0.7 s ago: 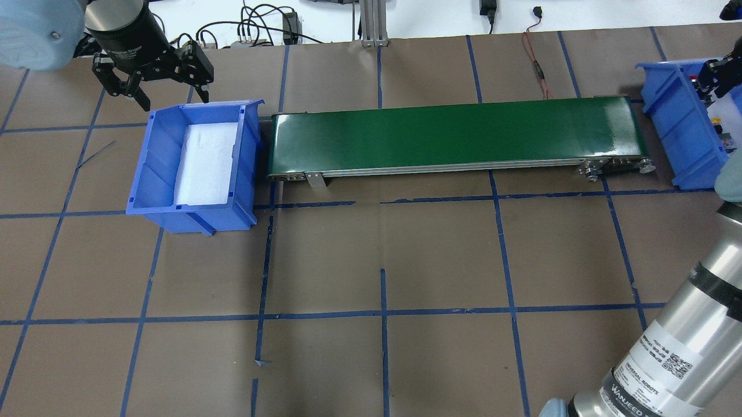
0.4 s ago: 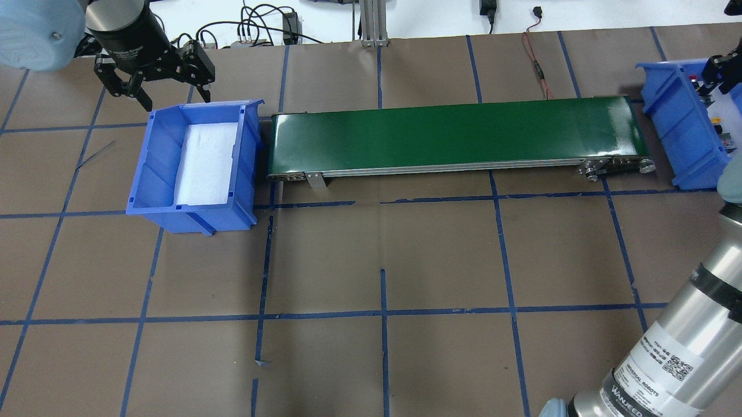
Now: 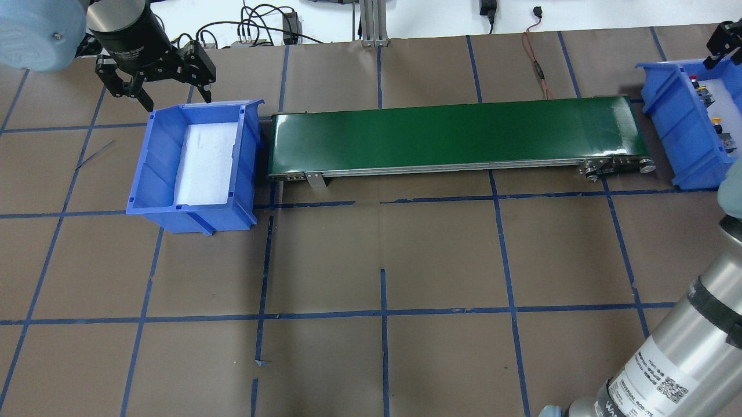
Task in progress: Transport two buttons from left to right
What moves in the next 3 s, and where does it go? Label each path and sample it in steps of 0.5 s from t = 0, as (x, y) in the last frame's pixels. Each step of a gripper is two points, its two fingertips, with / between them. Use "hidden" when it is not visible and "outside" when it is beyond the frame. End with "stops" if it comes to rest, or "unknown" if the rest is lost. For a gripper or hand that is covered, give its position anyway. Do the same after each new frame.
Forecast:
robot's left gripper: (153, 107)/(206, 99) (151, 106)/(205, 98) (151, 106)/(205, 98) (153, 107)/(207, 99) (149, 106)/(203, 99) (145, 116)/(200, 108) (130, 117)/(188, 108)
robot's right gripper: (711, 68)/(734, 64) (642, 37)/(677, 32) (587, 72)/(629, 69) (563, 98)/(617, 90) (520, 95)/(577, 83) (517, 92)/(578, 85) (517, 99)/(579, 95)

